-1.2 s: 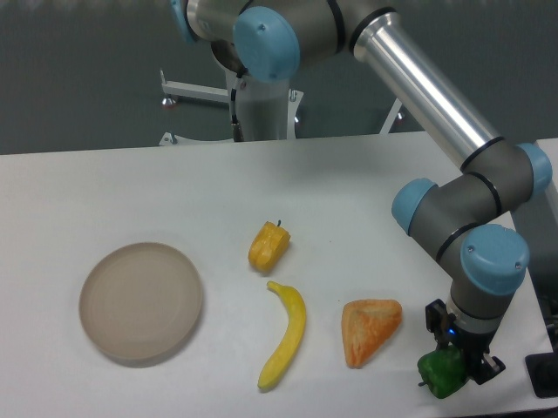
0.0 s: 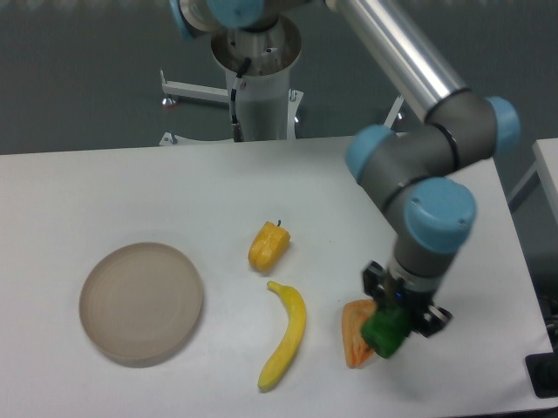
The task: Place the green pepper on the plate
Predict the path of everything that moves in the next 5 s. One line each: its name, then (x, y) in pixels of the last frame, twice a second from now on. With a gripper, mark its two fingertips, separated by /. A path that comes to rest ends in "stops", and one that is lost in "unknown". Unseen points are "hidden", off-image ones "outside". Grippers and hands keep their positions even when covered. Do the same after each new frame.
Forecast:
green pepper: (386, 331) (277, 306) (210, 300) (148, 295) (141, 293) (144, 296) stops
gripper: (404, 328)/(385, 314) (286, 296)/(268, 288) (205, 291)/(186, 287) (162, 285)/(143, 280) (155, 285)/(137, 280) (158, 287)/(141, 281) (158, 290)/(140, 284) (165, 291)/(132, 279) (174, 286)/(131, 268) (254, 270)/(212, 246) unknown

